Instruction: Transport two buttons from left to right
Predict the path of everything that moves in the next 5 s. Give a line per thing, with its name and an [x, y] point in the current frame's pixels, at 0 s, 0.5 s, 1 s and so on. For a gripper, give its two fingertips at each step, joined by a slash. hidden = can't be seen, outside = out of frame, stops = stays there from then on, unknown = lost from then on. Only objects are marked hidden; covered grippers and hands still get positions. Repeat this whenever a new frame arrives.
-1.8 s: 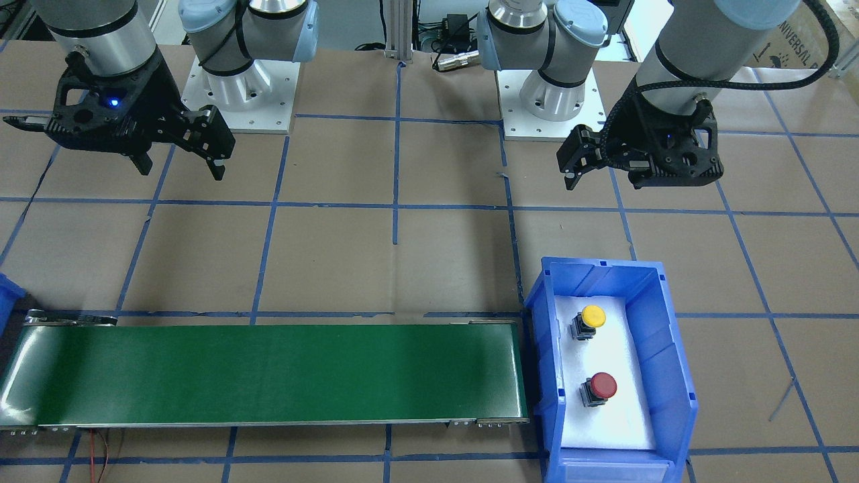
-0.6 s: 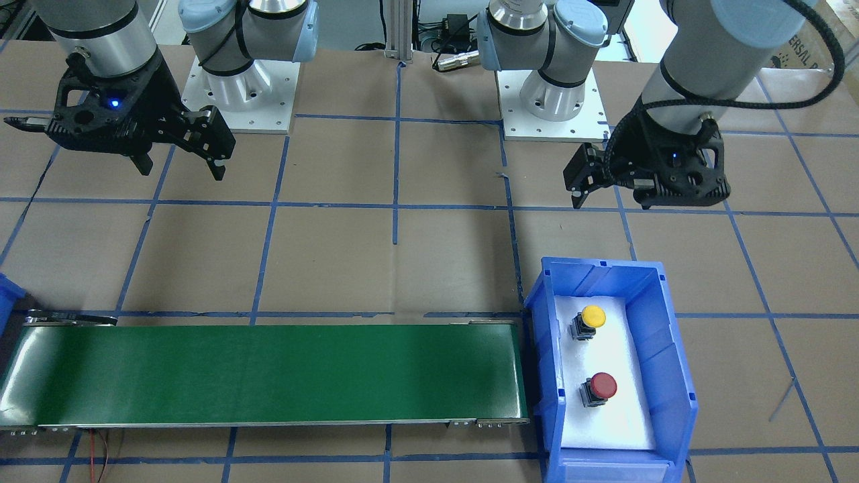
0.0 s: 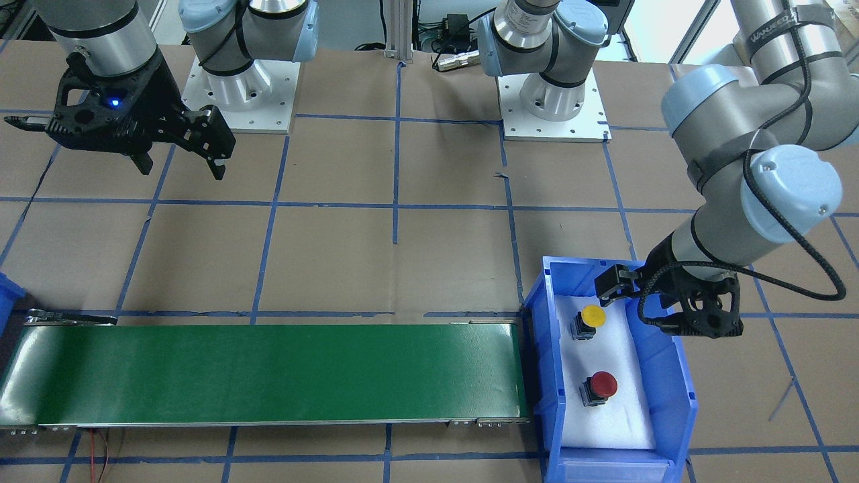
yellow push button: [589, 322] [589, 322] [589, 322] [589, 322] [582, 323] [572, 325] [558, 329] [528, 345] [498, 362] [496, 366] [495, 370]
robot's left gripper: [663, 299]/[607, 298] [639, 323]/[588, 323] [619, 320]/[571, 320] [604, 320]/[574, 320] [612, 321]/[592, 322] [630, 318]/[608, 319] [556, 332]/[532, 334] [510, 356]/[487, 358] [505, 358]/[483, 359] [505, 367]/[482, 368] [525, 369]/[470, 371]

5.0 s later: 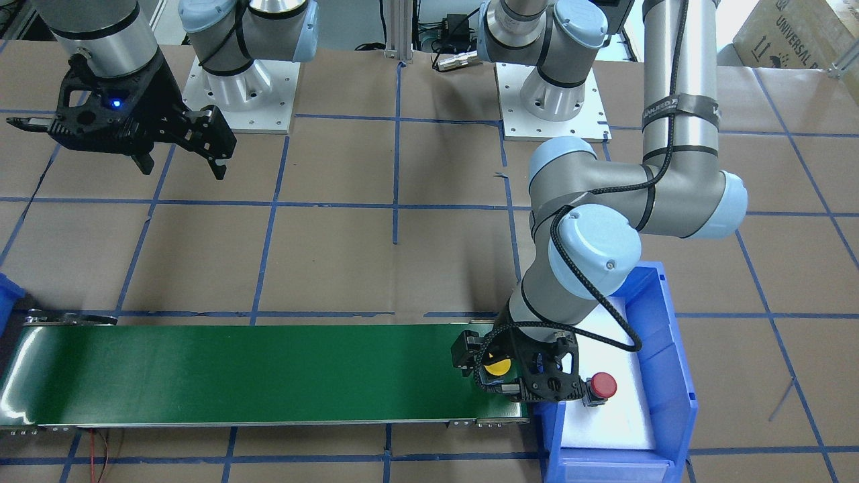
yellow push button: [495, 370] [485, 369] [475, 368] [466, 368] [458, 368] [449, 368] [439, 369] [429, 369] [420, 369] [413, 369] [401, 369]
red push button: [599, 389] [599, 389] [599, 389] [599, 389] [599, 389] [599, 389] [599, 389] [609, 375] [612, 353] [580, 322] [516, 361]
robot's left gripper: [524, 369]/[470, 371] [578, 381]/[514, 381] [644, 379]/[580, 382] [654, 375]/[599, 380] [637, 372]/[586, 379] [637, 388]/[588, 391] [626, 388]/[591, 391] [619, 383]/[600, 385] [633, 353]/[612, 355] [574, 316]/[551, 317] [523, 364]/[501, 365]

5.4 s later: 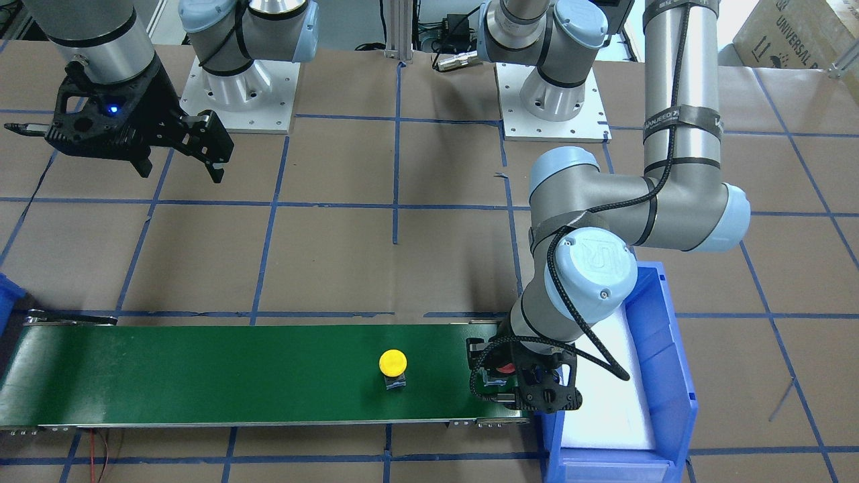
yellow push button: [393, 369] [384, 369] [375, 369] [367, 369] [358, 369] [348, 370] [339, 370] [330, 370] [322, 370] [313, 370] [304, 370]
red push button: [501, 372] [479, 367] [458, 364] [449, 364] [439, 364] [430, 364] [421, 364] [412, 364] [404, 364] [395, 365] [387, 365]
robot's left gripper: [512, 369]/[492, 369] [507, 363]/[473, 363] [526, 346]/[467, 344] [578, 302]/[515, 304] [651, 183]/[587, 188] [619, 178]/[556, 178] [616, 185]/[553, 185] [624, 180]/[562, 181] [619, 183]/[556, 183] [611, 181]/[548, 180] [607, 179]/[543, 177]
robot's right gripper: [219, 177]/[153, 173] [216, 177]/[150, 173] [218, 177]/[152, 173] [219, 177]/[153, 173] [220, 177]/[154, 173] [219, 177]/[153, 173] [218, 178]/[153, 174] [220, 179]/[155, 175] [218, 180]/[153, 175] [222, 213]/[159, 208] [179, 304]/[116, 300]

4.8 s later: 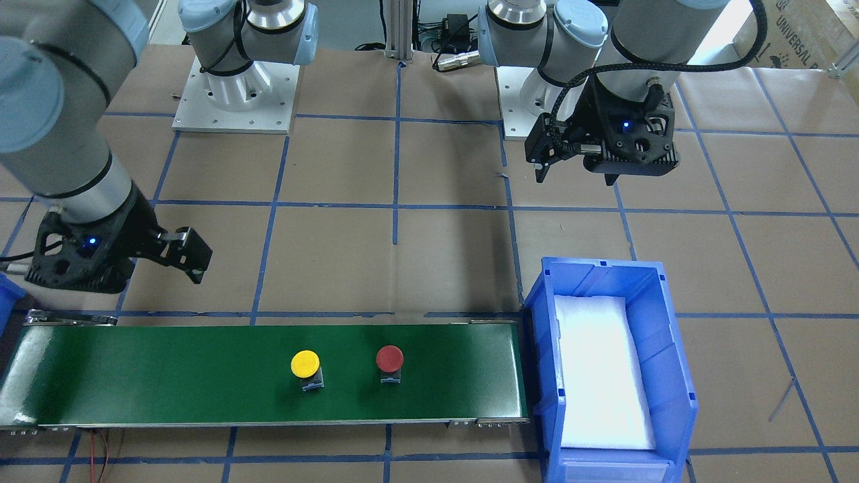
yellow push button: [307, 370] [298, 370] [289, 370] [282, 370] [273, 370] [263, 370] [253, 370] [244, 370] [235, 370] [227, 370] [218, 370]
red push button: [389, 365] [381, 365] [372, 365] [364, 365] [355, 365] [346, 365] [336, 365] [327, 365] [318, 365] [311, 366] [303, 366]
robot's left gripper: [606, 179]/[542, 177] [619, 182]/[555, 181] [626, 179]/[562, 179] stops
robot's right gripper: [200, 277]/[137, 273] [144, 339]/[79, 344] [131, 327]/[70, 361] [119, 325]/[72, 379] [115, 326]/[83, 385] [111, 334]/[87, 393] stops

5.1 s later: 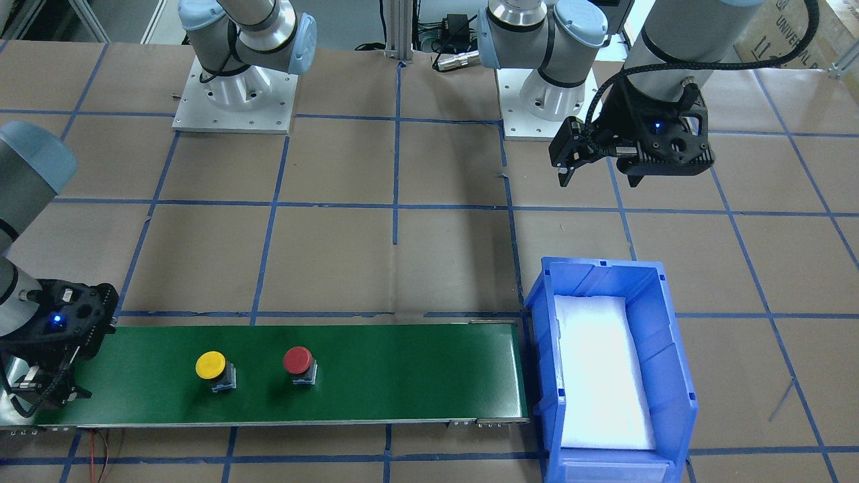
yellow push button: [216, 370] [208, 371] [199, 371] [191, 372] [182, 372] [173, 372] [164, 372] [155, 372] [147, 372] [141, 372] [132, 372]
red push button: [301, 366] [293, 366] [285, 366] [277, 366] [268, 366] [259, 366] [250, 366] [242, 366] [234, 366] [227, 366] [218, 366]
robot's right gripper: [114, 334]/[90, 393] [115, 332]/[97, 391] [115, 335]/[98, 394] [116, 336]/[99, 395] [120, 336]/[104, 394] [124, 334]/[109, 392] [130, 331]/[116, 387] [126, 338]/[112, 395] [119, 338]/[103, 394] [128, 345]/[106, 402] [129, 346]/[106, 403]

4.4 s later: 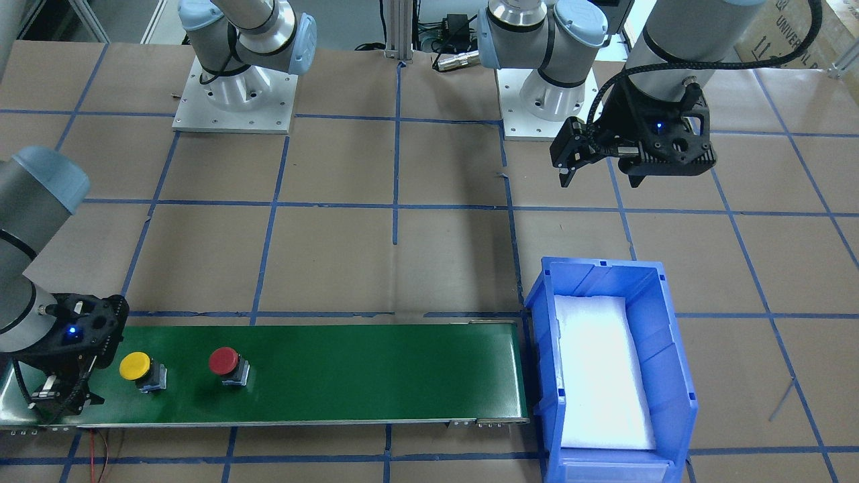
yellow push button: [142, 372] [133, 372] [124, 372] [115, 372] [107, 373] [101, 373] hidden hidden hidden hidden hidden
red push button: [228, 366] [219, 366] [210, 366] [201, 366] [193, 366] [184, 366] [177, 366] [169, 366] [161, 366] [154, 366] [148, 366]
robot's right gripper: [126, 345]/[105, 402] [129, 345]/[106, 403] [129, 346]/[106, 403] [130, 347]/[109, 405] [129, 352]/[110, 405] [110, 369]/[99, 396] outside outside outside outside outside

